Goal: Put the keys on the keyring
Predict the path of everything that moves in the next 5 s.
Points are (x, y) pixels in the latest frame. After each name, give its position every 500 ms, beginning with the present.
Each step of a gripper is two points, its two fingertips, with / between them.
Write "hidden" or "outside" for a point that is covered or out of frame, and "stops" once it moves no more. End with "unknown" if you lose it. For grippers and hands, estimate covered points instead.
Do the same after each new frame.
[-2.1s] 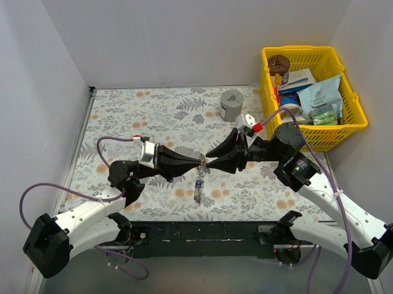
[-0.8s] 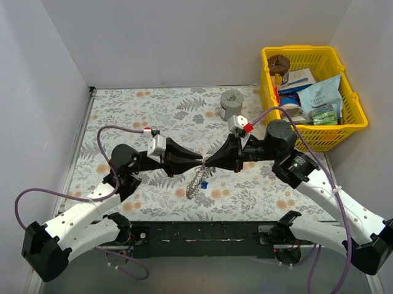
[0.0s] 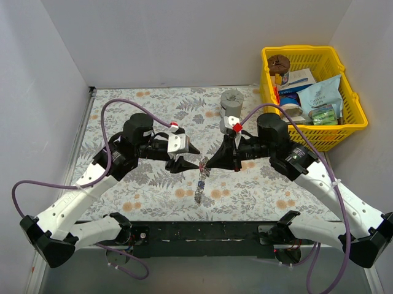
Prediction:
metal keyring disc with colored keys: (201, 180) (202, 179) (204, 178) (204, 177) (203, 177) (205, 170) (205, 168) (201, 170) stops
robot's left gripper: (200, 153)/(200, 167) (202, 156)/(201, 168) (206, 160)/(205, 167) (207, 162)/(207, 163) (208, 160)/(208, 161) (208, 152)/(208, 154) (203, 149)/(203, 151) (202, 150)/(202, 152) (202, 151)/(203, 153) stops
robot's right gripper: (206, 165)/(206, 165) (206, 163)/(206, 163) (206, 163)/(206, 163) (207, 163)/(207, 163) (207, 164)/(207, 160) (212, 162)/(215, 146) (211, 159)/(214, 145) (208, 158)/(209, 146) (209, 158)/(209, 150) (208, 154)/(208, 154) (207, 156)/(207, 156)

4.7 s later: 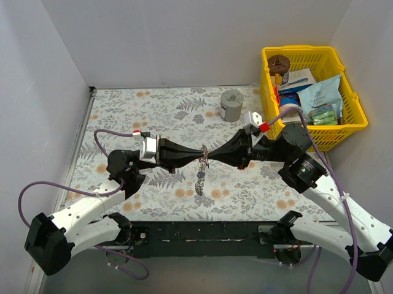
robot's left gripper: (204, 152)/(204, 154) (203, 152)/(203, 154) (203, 152)/(203, 154) (203, 148)/(204, 150) (203, 148)/(204, 150) (204, 149)/(204, 151) (202, 149)/(203, 151) (202, 150)/(202, 152) (202, 150)/(202, 152) (201, 149)/(201, 151) (204, 136)/(205, 150)
robot's right gripper: (208, 155)/(208, 155) (207, 160)/(207, 157) (209, 167)/(209, 151) (207, 165)/(208, 151) (204, 162)/(205, 156) (201, 166)/(201, 160) (206, 173)/(208, 156) (209, 158)/(211, 145) (203, 152)/(204, 149) (202, 151)/(202, 151) (204, 152)/(204, 152)

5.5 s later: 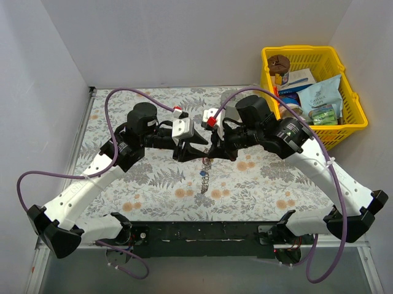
metal keyring disc with colored keys: (206, 170) (204, 171) (203, 170) (201, 165) (201, 161) (201, 162) (203, 162) (199, 159) (199, 159) (199, 161) (201, 168)
robot's left gripper: (208, 144)/(208, 155) (207, 149)/(207, 157) (207, 153)/(207, 155) (207, 153)/(207, 155) (204, 143)/(204, 145) (203, 143)/(203, 144) (204, 143)/(204, 145) (204, 144)/(204, 146) (205, 145)/(205, 147) (205, 146)/(205, 147) (202, 146)/(202, 148)
robot's right gripper: (207, 156)/(207, 156) (207, 156)/(207, 156) (207, 156)/(207, 156) (211, 154)/(214, 142) (209, 160)/(214, 142) (205, 160)/(208, 144) (204, 156)/(205, 149) (203, 158)/(204, 152) (201, 160)/(202, 153) (203, 160)/(204, 152) (211, 166)/(216, 143)

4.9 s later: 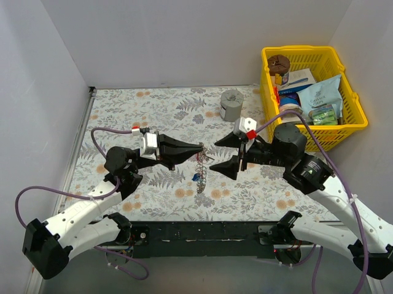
metal keyring disc with colored keys: (201, 168) (201, 167) (204, 170) (225, 164) (224, 184) (221, 192) (217, 193) stops
robot's left gripper: (202, 146)/(202, 148) (201, 148)/(201, 149) (207, 152)/(207, 154) (230, 151)/(230, 152) (216, 169)/(216, 171) (211, 177)/(211, 178) (204, 167)/(212, 181) (202, 158)/(213, 176) (200, 159)/(210, 176) (180, 147)/(192, 158) (154, 124)/(169, 123)
robot's right gripper: (209, 166)/(214, 144) (212, 167)/(218, 142) (213, 167)/(219, 143) (215, 167)/(223, 143) (213, 169)/(221, 147) (212, 170)/(220, 148) (212, 170)/(220, 148) (211, 171)/(218, 149) (209, 171)/(216, 149) (210, 170)/(218, 150) (231, 154)/(247, 144)

